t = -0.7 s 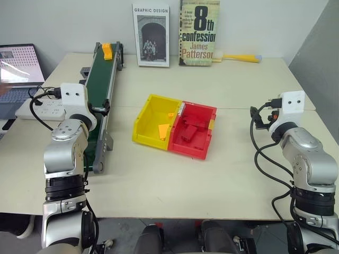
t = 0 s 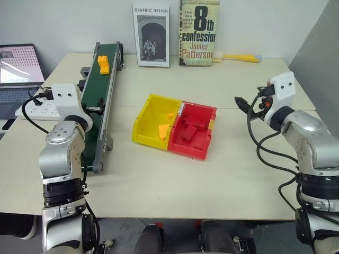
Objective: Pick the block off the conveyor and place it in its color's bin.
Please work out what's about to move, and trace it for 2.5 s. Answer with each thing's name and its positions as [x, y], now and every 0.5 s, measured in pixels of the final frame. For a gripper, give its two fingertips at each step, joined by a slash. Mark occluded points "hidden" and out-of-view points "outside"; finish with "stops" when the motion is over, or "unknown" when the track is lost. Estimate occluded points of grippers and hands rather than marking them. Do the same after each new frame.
yellow-orange toy block: [104, 65] [102, 76] [100, 89] [96, 101] [117, 102] [153, 115]
left gripper: [79, 98]/[101, 98] [80, 100]/[103, 101] [82, 102]/[104, 102] [85, 102]/[103, 102] [112, 94]/[126, 96] [152, 96]/[166, 103]
right gripper: [235, 97]/[257, 88] [204, 111]/[213, 87] [199, 116]/[206, 91] [198, 118]/[205, 93] [205, 119]/[214, 94] [209, 124]/[221, 99]

